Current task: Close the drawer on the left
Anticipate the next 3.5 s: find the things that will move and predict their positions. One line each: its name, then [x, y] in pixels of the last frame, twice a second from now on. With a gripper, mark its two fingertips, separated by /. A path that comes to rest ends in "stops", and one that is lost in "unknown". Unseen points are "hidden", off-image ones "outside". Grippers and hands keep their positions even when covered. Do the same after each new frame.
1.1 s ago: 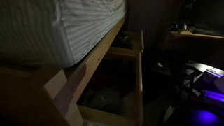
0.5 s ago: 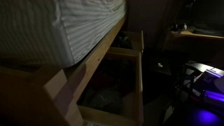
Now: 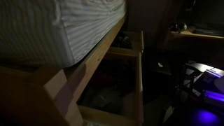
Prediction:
black robot gripper: [185, 22]/[183, 17] [177, 45]/[175, 38] [178, 59]/[175, 51] [180, 72]/[176, 63] [175, 79]/[172, 70] [168, 83]/[166, 75] [163, 87]/[162, 79] [159, 89]/[158, 81]

